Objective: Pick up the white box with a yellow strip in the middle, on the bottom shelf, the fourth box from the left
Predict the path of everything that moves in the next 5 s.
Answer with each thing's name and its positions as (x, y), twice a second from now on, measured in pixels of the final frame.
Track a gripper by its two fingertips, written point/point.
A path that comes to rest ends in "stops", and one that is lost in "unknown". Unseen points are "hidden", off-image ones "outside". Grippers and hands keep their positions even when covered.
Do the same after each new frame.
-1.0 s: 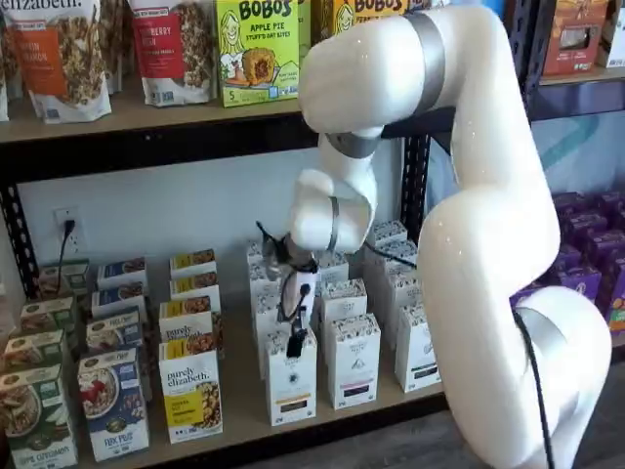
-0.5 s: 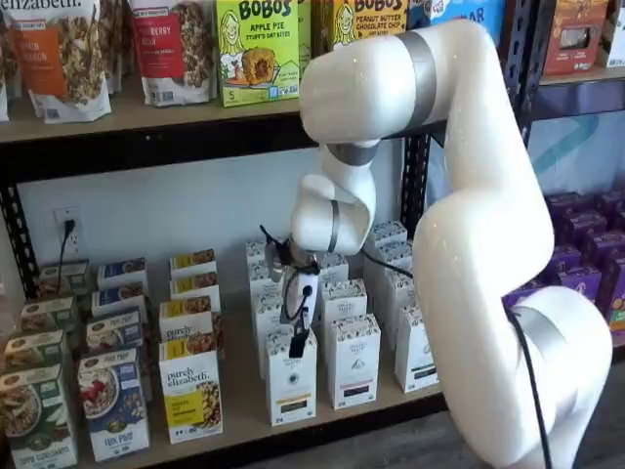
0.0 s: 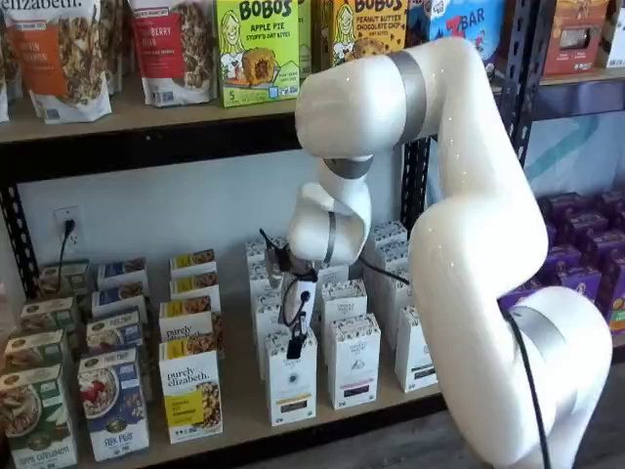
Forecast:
gripper: (293, 354)/(285, 323) (292, 355)/(284, 324) (293, 357)/(285, 326) (293, 361)/(285, 331) (295, 365)/(286, 335) (295, 367)/(287, 338) (294, 366)/(288, 342) (295, 366)/(288, 343) (293, 364)/(288, 348) (293, 365)/(289, 348) (295, 370)/(290, 352)

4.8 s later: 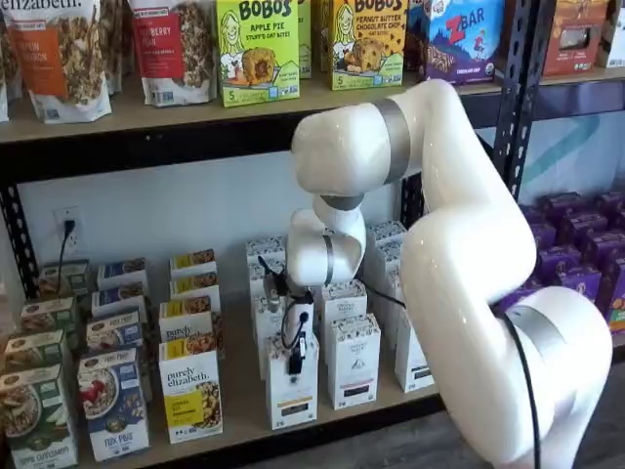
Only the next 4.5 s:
white box with yellow strip: (292, 381) (292, 387) (294, 397) (298, 404) (302, 404) (307, 394) (312, 384) (318, 374) (320, 366) (323, 357)
gripper: (295, 367)/(290, 350) (295, 374)/(290, 356) (297, 384)/(292, 365) (303, 391)/(297, 371) (307, 390)/(300, 369) (313, 379)/(307, 357) (318, 366)/(311, 345) (324, 355)/(316, 334) (326, 346)/(319, 325) (329, 336)/(321, 315)

